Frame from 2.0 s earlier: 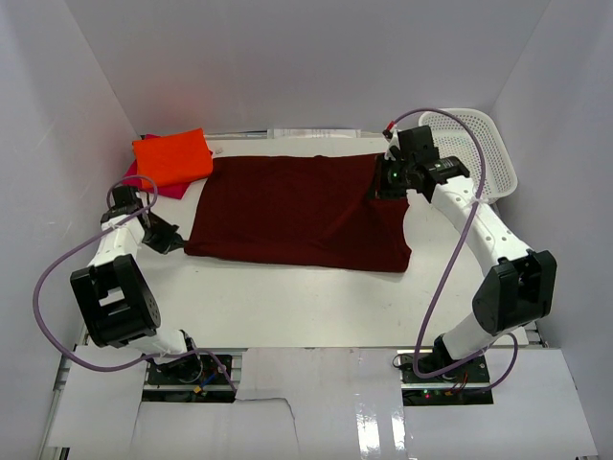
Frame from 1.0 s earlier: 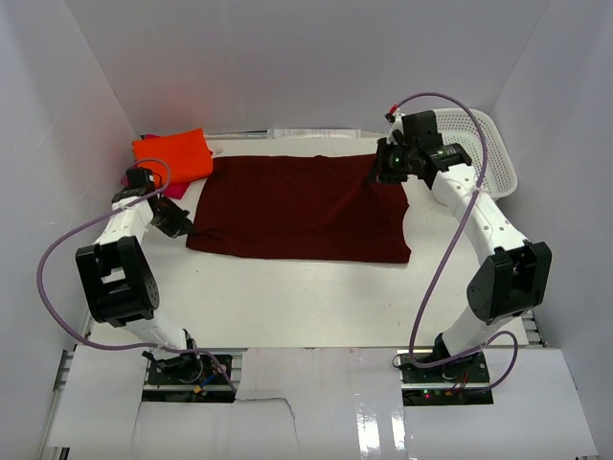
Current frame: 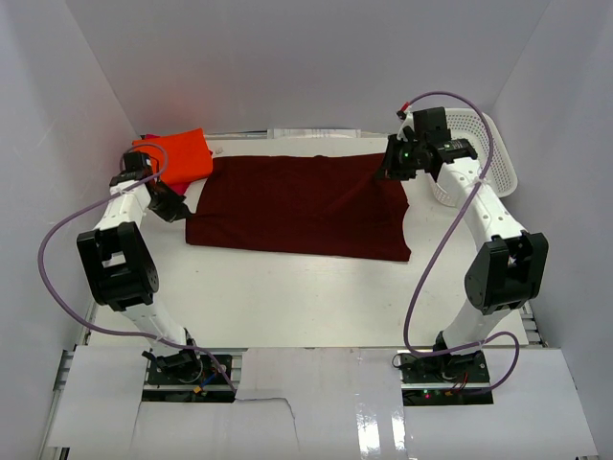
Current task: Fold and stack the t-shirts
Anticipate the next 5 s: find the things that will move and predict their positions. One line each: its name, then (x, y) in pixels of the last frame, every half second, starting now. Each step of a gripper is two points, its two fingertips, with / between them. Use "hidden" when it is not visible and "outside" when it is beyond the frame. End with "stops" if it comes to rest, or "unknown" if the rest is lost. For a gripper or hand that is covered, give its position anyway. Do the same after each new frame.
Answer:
dark red t-shirt: (303, 205) (303, 204) (303, 204) (303, 204) (303, 204) (303, 204) (303, 204) (303, 204) (302, 211) (301, 233) (308, 255)
robot's left gripper: (191, 215)/(191, 215) (198, 212)/(198, 212) (198, 210)/(198, 210) (197, 211)/(197, 211) (194, 219)/(201, 210) (181, 209)/(203, 187) (212, 231)/(235, 214) (219, 225)/(243, 211) (216, 236)/(240, 222) (215, 262)/(239, 246) (213, 286)/(238, 269)
robot's right gripper: (376, 174)/(377, 175) (384, 173)/(385, 173) (386, 171)/(387, 171) (380, 177)/(380, 177) (378, 170)/(385, 172) (385, 191)/(398, 194) (377, 232)/(384, 233) (363, 226)/(370, 226) (363, 242)/(370, 242) (366, 273)/(373, 273) (381, 295)/(389, 294)

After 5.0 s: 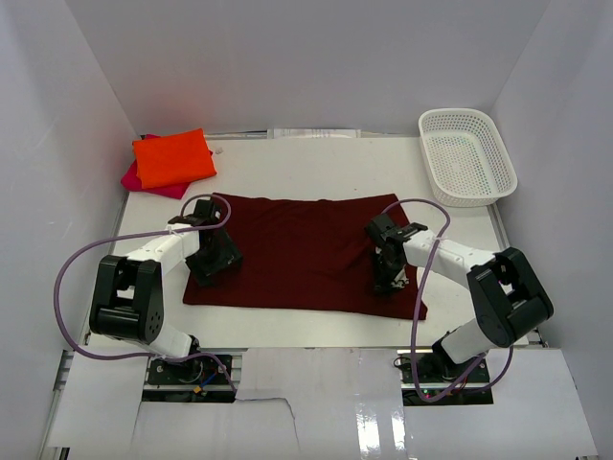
robot's left gripper: (213, 285)/(238, 268) (210, 236)/(236, 219) (242, 243)/(269, 229) (266, 258)/(294, 246) (267, 259)/(295, 247) (267, 260)/(295, 249) (270, 262)/(298, 251) (271, 263)/(299, 252) (298, 251)/(325, 243) (321, 257)/(343, 244) (325, 256)/(345, 244)
robot's right gripper: (380, 294)/(388, 294) (370, 246)/(383, 245) (349, 240)/(360, 238) (346, 245)/(358, 243) (350, 251)/(352, 250) (353, 247)/(353, 247) (343, 254)/(346, 253) (326, 236)/(351, 227) (346, 223)/(371, 218) (374, 226)/(392, 229) (370, 234)/(381, 237)

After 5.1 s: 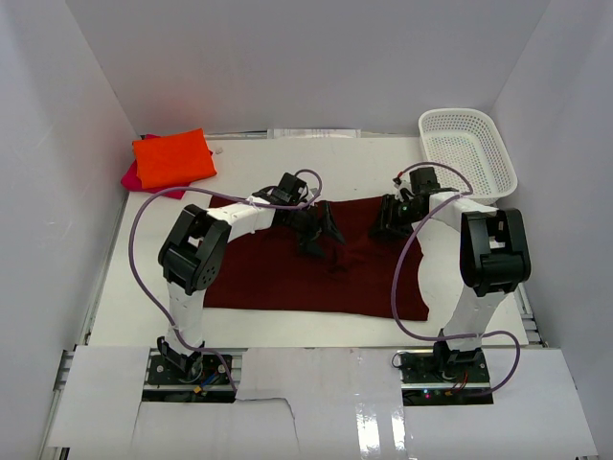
robot's left gripper: (326, 256)/(345, 243) (325, 253)/(342, 243) (326, 255)/(343, 246) (328, 250)/(343, 243) (333, 252)/(344, 247) (337, 247)/(340, 246) (339, 248)/(341, 247) (342, 246)/(343, 246) (334, 234)/(349, 236) (325, 230)/(349, 235) (322, 229)/(346, 234)
robot's right gripper: (370, 233)/(381, 237) (373, 227)/(383, 230) (372, 231)/(376, 232) (373, 227)/(374, 228) (374, 225)/(375, 225) (374, 225)/(375, 225) (374, 224)/(375, 224) (375, 223)/(375, 224) (374, 225)/(375, 225) (376, 224)/(377, 224) (383, 221)/(383, 221)

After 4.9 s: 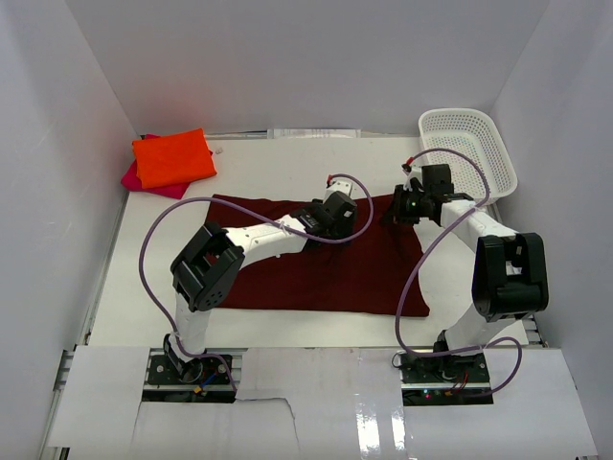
robot's left gripper: (322, 229)/(346, 234) (323, 228)/(345, 233) (324, 228)/(346, 232) (341, 236)/(353, 239) (346, 242)/(356, 245) (347, 245)/(355, 248) (343, 243)/(355, 246) (338, 239)/(351, 242) (335, 239)/(348, 242) (341, 241)/(341, 241) (340, 241)/(340, 241)
robot's right gripper: (382, 220)/(383, 220) (386, 231)/(387, 231) (393, 244)/(394, 245) stops

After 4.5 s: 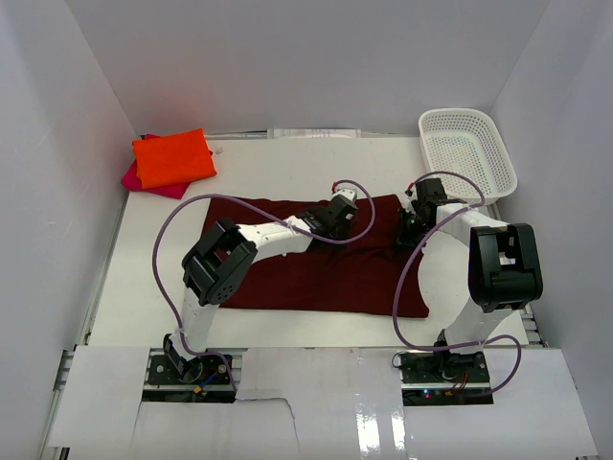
robot's right gripper: (393, 248)/(394, 249) (393, 248)/(394, 248) (391, 246)/(392, 247) (391, 245)/(392, 245) (391, 245)/(392, 245) (391, 245)/(392, 245) (391, 245)/(392, 245) (391, 245)/(392, 245) (391, 245)/(392, 245) (391, 245)/(391, 245) (388, 228)/(389, 228)

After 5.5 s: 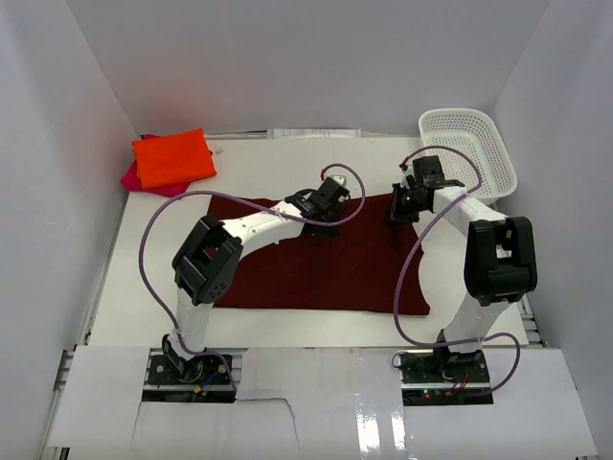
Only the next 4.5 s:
robot's left gripper: (333, 233)/(333, 233) (331, 236)/(336, 237) (331, 241)/(340, 241) (331, 240)/(340, 241) (332, 224)/(342, 225) (318, 200)/(331, 200) (308, 195)/(319, 196) (306, 214)/(318, 214) (316, 226)/(327, 226) (287, 198)/(298, 196)
robot's right gripper: (385, 221)/(386, 222) (384, 224)/(385, 224) (384, 226)/(384, 226) (384, 226)/(384, 226) (378, 202)/(389, 203) (368, 183)/(388, 186) (370, 180)/(391, 182) (375, 193)/(389, 195) stops

